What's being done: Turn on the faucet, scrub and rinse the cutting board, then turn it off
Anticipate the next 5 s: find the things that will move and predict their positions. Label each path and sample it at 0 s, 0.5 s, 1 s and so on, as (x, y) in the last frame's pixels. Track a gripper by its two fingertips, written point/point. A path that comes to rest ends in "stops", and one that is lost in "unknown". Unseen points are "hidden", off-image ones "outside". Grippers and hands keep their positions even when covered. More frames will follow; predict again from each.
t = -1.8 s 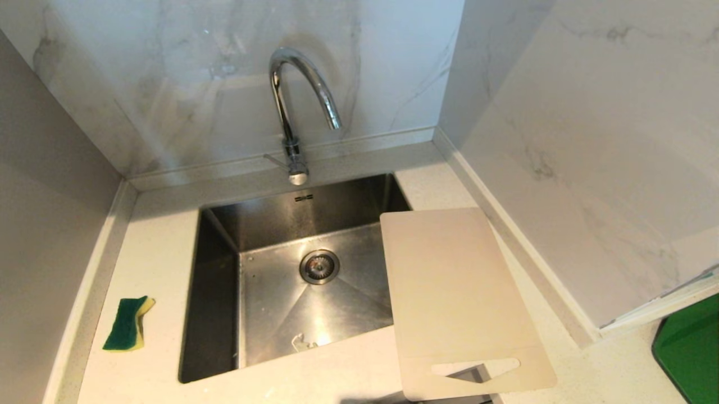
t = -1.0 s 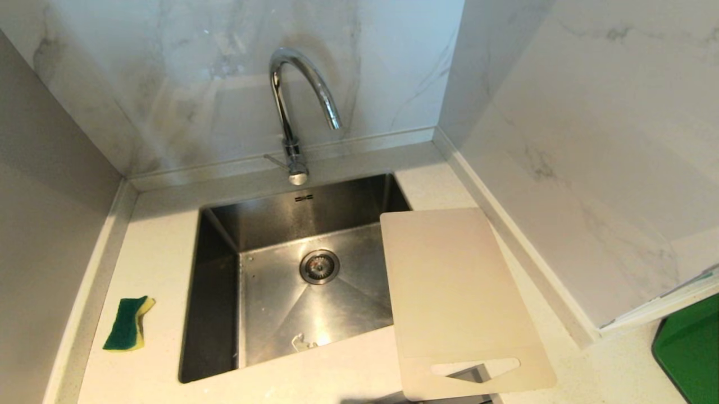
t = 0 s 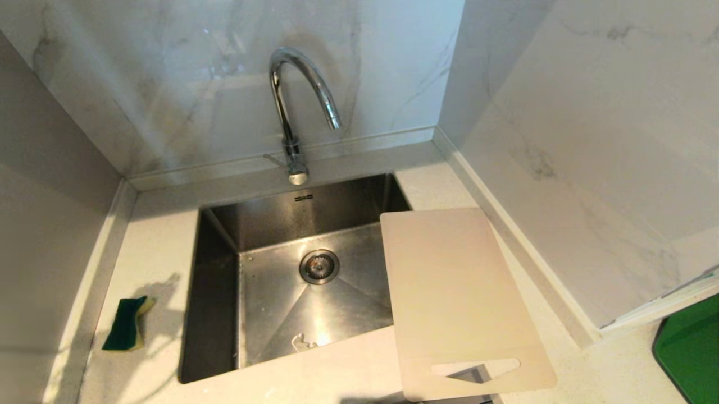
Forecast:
left gripper: outside (119, 109)/(118, 104) (208, 138)/(206, 135) (242, 153)/(239, 149) (268, 161)/(265, 158) (276, 161)/(273, 157) (277, 155)/(274, 152) (279, 151)/(276, 148) stops

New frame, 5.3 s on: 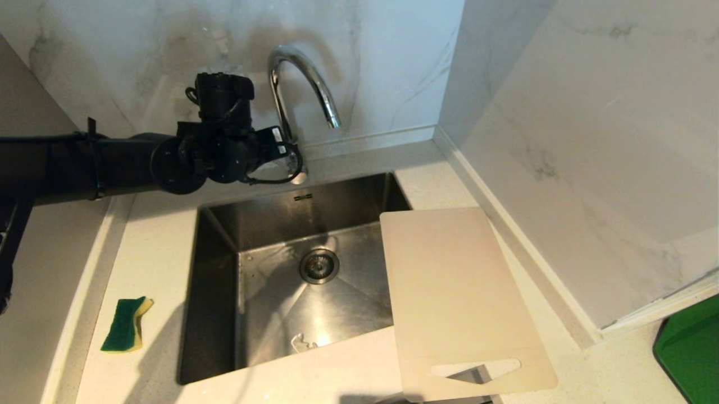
left gripper: (280, 146)/(276, 144) (278, 148)/(274, 146) (277, 151)/(273, 149) (277, 157)/(273, 155) (279, 164)/(275, 162) (281, 168)/(277, 166) (279, 167)/(275, 165) (277, 166)/(274, 164) (274, 159)/(271, 157) (267, 134)/(263, 131) (228, 147)/(225, 143)

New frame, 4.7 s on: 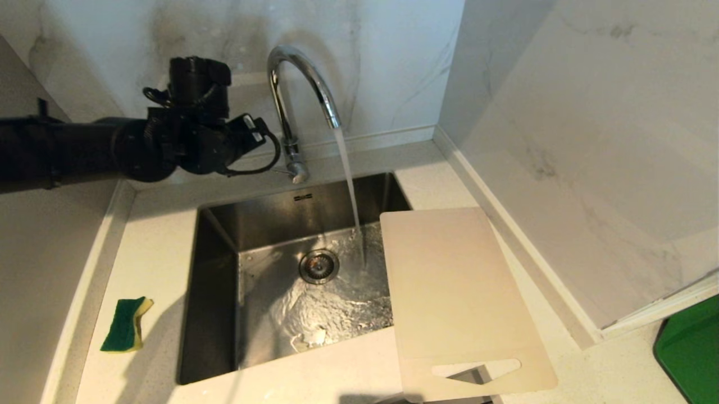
green and yellow sponge: (127, 324) (127, 324) (127, 324) (127, 324) (127, 324) (127, 324) (127, 324) (127, 322) (127, 318) (127, 313) (112, 268)
left gripper: (264, 126)/(261, 122) (210, 158)/(207, 154) (155, 216)/(152, 212) (123, 287)/(112, 275) (126, 311)/(101, 292) (137, 307)/(106, 299) (148, 303)/(110, 305) (150, 305)/(114, 310) (144, 306)/(118, 310) (137, 307)/(122, 311) (119, 265)/(107, 265)

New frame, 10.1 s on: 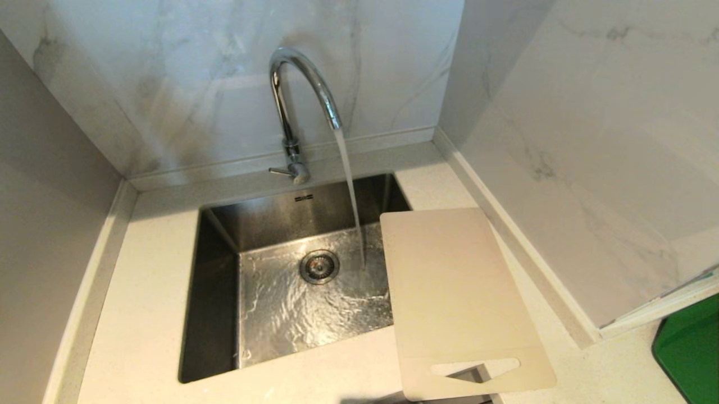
right gripper: outside outside outside outside (646, 336)/(645, 329) (630, 354)/(629, 348) (602, 379)/(601, 373) (570, 384)/(568, 376) (544, 379)/(540, 360) (519, 373)/(512, 343) (500, 373)/(493, 336)

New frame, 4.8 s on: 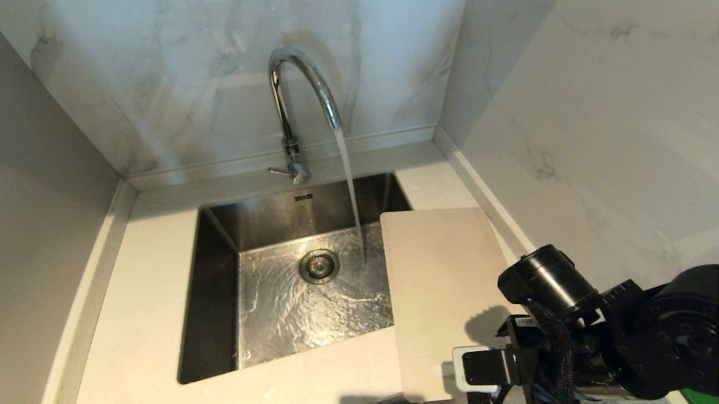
right gripper: (503, 370)/(495, 333) (496, 377)/(488, 339) (488, 383)/(481, 345) (485, 387)/(479, 348) (484, 389)/(479, 351) (483, 392)/(480, 353) (480, 396)/(477, 360) (478, 398)/(475, 364) (476, 398)/(472, 367) (474, 398)/(471, 369) (471, 396)/(468, 372)

